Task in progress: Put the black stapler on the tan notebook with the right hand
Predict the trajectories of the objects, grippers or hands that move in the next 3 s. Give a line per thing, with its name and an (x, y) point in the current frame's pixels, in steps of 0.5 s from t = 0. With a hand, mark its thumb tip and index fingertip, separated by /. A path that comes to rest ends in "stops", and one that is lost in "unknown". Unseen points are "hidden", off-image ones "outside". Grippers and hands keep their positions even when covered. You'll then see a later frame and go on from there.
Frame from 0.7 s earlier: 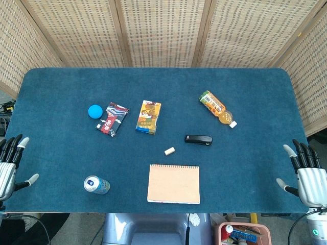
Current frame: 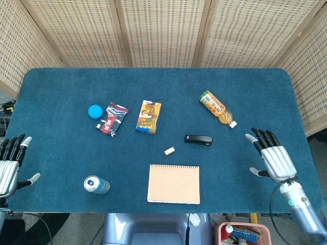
black stapler: (198, 140) (198, 140) (198, 140) (194, 137) (180, 163) (168, 179) (170, 185)
right robot hand: (250, 168)/(246, 135) (212, 152)/(202, 122) (200, 148)/(193, 125) (193, 141)/(191, 129) (181, 168)/(176, 156) (170, 184)/(162, 173) (181, 194)/(157, 171)

